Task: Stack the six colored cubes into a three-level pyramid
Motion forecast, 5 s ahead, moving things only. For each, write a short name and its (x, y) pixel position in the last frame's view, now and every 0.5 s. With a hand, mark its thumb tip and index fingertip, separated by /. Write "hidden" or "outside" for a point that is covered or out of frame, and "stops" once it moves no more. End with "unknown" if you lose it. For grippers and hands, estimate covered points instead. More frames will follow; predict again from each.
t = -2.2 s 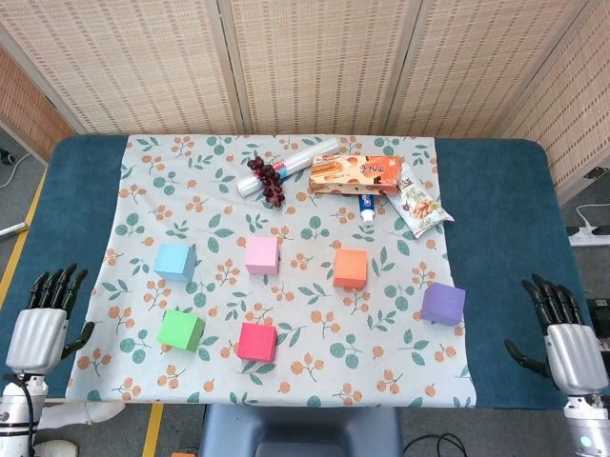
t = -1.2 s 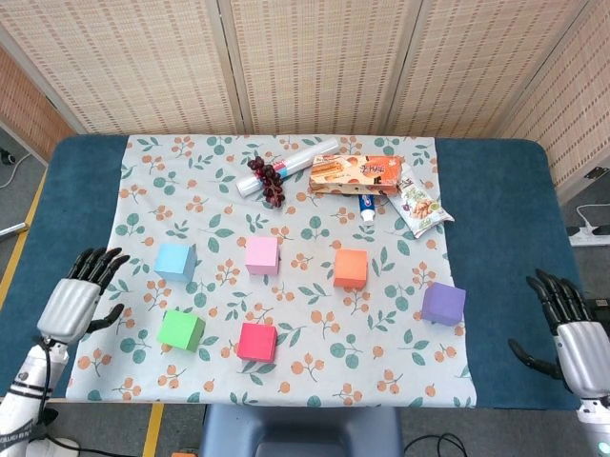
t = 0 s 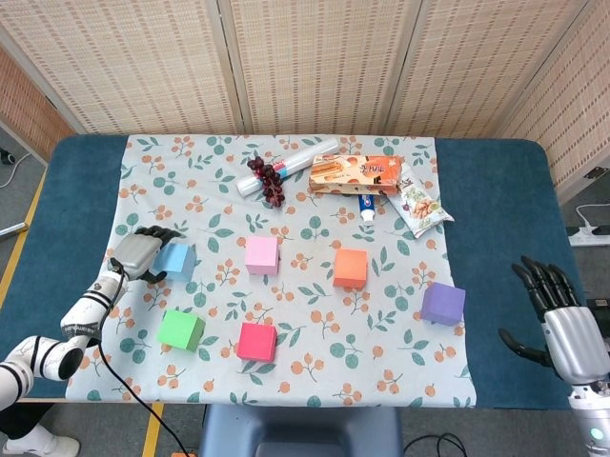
light blue cube: (175, 262) (192, 259) (217, 252) (228, 253) stops
left robot hand: (165, 273)/(181, 235) (181, 271)/(193, 239) (208, 264)/(217, 232) (222, 265)/(231, 233) (226, 264)/(234, 234) (227, 264)/(235, 233) (227, 264)/(235, 234) (226, 264)/(236, 234) (227, 264)/(236, 234) (228, 266)/(238, 231) (228, 270)/(241, 226)
right robot hand: (499, 329)/(513, 266) (503, 330)/(517, 266) (508, 329)/(524, 265) (512, 328)/(528, 264) (515, 328)/(532, 264) (517, 327)/(535, 263) (518, 327)/(536, 263) (519, 328)/(538, 263) (520, 328)/(540, 263) stops

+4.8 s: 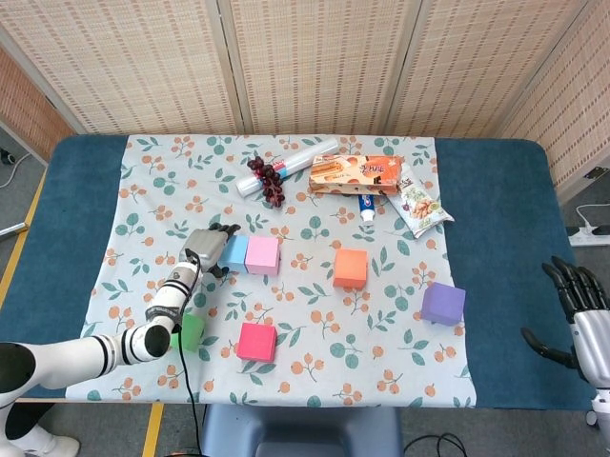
orange cube: (350, 268) (350, 268) (350, 268) (350, 268) (350, 268) (350, 268) (350, 268) (350, 268) (346, 266) (323, 261) (306, 259)
left robot hand: (228, 269)/(240, 227) (224, 268)/(238, 223) (204, 256)/(219, 211) (215, 253)/(230, 210) (213, 251)/(227, 206) (192, 271)/(210, 226) (175, 293)/(192, 247) (169, 301)/(186, 257) stops
right robot hand: (522, 329)/(543, 265) (522, 328)/(542, 264) (517, 328)/(535, 264) (518, 326)/(536, 262) (503, 324)/(512, 259) (440, 309)/(431, 247) (380, 286)/(366, 234) (358, 283)/(344, 239) (351, 283)/(341, 245) (329, 277)/(320, 241) (312, 273)/(304, 238)

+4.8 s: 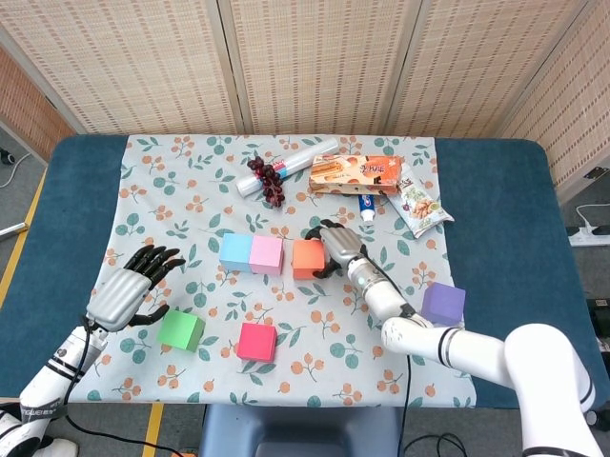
orange cube: (308, 259) (302, 258) (299, 257) (297, 257) (295, 257) (294, 257) (294, 257) (294, 257) (294, 257) (291, 256) (289, 256)
left robot hand: (168, 306)/(185, 261) (168, 306)/(186, 261) (169, 305)/(187, 260) (169, 305)/(186, 260) (168, 306)/(185, 261) (168, 307)/(185, 262) (168, 307)/(185, 262) (167, 306)/(184, 261) (164, 305)/(181, 260) (160, 305)/(176, 258) (148, 304)/(164, 259)
right robot hand: (314, 273)/(306, 238) (308, 272)/(301, 237) (304, 271)/(297, 237) (302, 271)/(295, 237) (300, 271)/(294, 237) (299, 271)/(293, 237) (299, 272)/(292, 230) (301, 273)/(292, 224) (314, 263)/(306, 212) (312, 256)/(303, 206) (314, 256)/(303, 204)

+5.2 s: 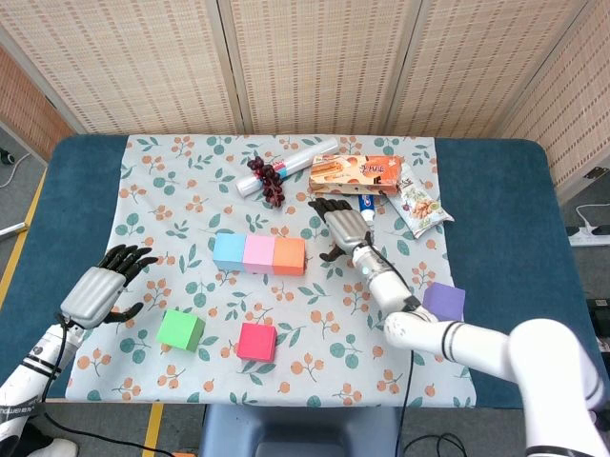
green cube: (181, 330) (181, 330) (181, 330) (182, 329) (186, 319) (203, 268) (235, 238) (240, 238) stops
left robot hand: (142, 304)/(157, 259) (139, 336)/(161, 293) (153, 342)/(177, 299) (165, 343)/(189, 301) (174, 336)/(193, 299) (193, 286)/(206, 246) (228, 254)/(239, 216) (235, 252)/(248, 217) stops
right robot hand: (320, 255)/(309, 203) (414, 270)/(408, 208) (455, 294)/(458, 229) (473, 305)/(480, 238) (478, 304)/(489, 238) (490, 302)/(504, 234) (496, 303)/(512, 236) (497, 304)/(514, 237) (497, 303)/(514, 237) stops

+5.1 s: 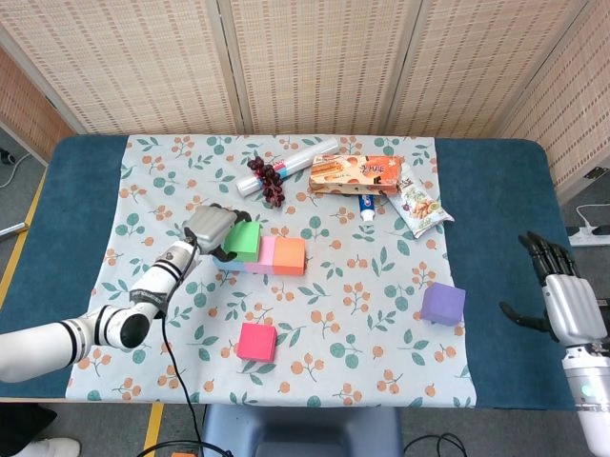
purple cube: (443, 304) (443, 304) (443, 304) (443, 304) (443, 304) (442, 304) (441, 304) (441, 304) (424, 295) (370, 270) (315, 252)
left robot hand: (236, 254)/(250, 220) (235, 255)/(250, 221) (235, 260)/(255, 217) (220, 253)/(237, 203) (181, 245)/(192, 196) (158, 263)/(169, 219) (154, 273)/(165, 230) (152, 276)/(163, 232) (149, 279)/(160, 236) (146, 285)/(158, 243) (144, 289)/(157, 247)
right robot hand: (500, 303)/(519, 236) (500, 303)/(519, 236) (502, 303)/(521, 236) (497, 306)/(512, 241) (476, 314)/(480, 251) (457, 319)/(458, 262) (452, 323)/(452, 270) (448, 328)/(446, 276) (428, 313)/(423, 273) (376, 289)/(366, 248) (320, 269)/(308, 230)

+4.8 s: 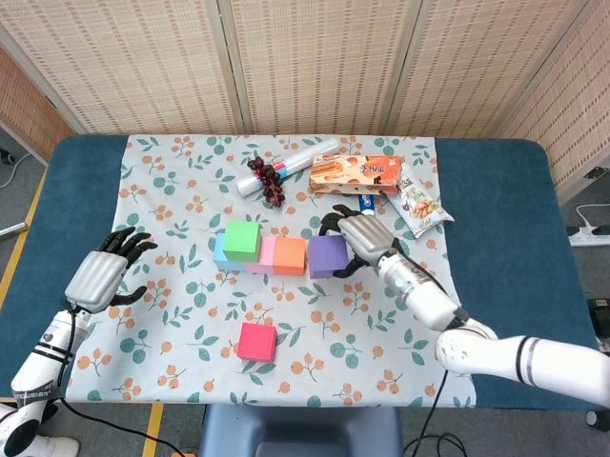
purple cube: (328, 256) (295, 246) (286, 243) (280, 244) (276, 244) stops
right robot hand: (335, 273)/(321, 234) (298, 262)/(289, 225) (289, 259)/(281, 222) (283, 259)/(276, 223) (279, 259)/(273, 223) (278, 260)/(271, 224) (276, 260)/(270, 222) (276, 258)/(269, 220) (277, 260)/(268, 214) (277, 262)/(265, 206) (282, 258)/(267, 198)

